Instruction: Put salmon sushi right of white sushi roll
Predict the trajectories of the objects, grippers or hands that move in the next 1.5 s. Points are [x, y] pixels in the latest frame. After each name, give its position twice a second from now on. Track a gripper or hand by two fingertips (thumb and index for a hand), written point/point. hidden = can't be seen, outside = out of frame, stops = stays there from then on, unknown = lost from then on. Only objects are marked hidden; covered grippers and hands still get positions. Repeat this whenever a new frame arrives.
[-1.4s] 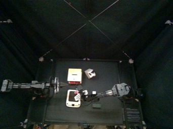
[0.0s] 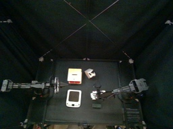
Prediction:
white robot hand: [95, 92]/[91, 94] [100, 93]/[97, 94] [101, 93]/[97, 94] [100, 93]/[96, 94]
robot's right gripper: [92, 95]/[97, 94] [98, 96]/[102, 96] [98, 95]/[103, 95] [97, 94]/[101, 94]

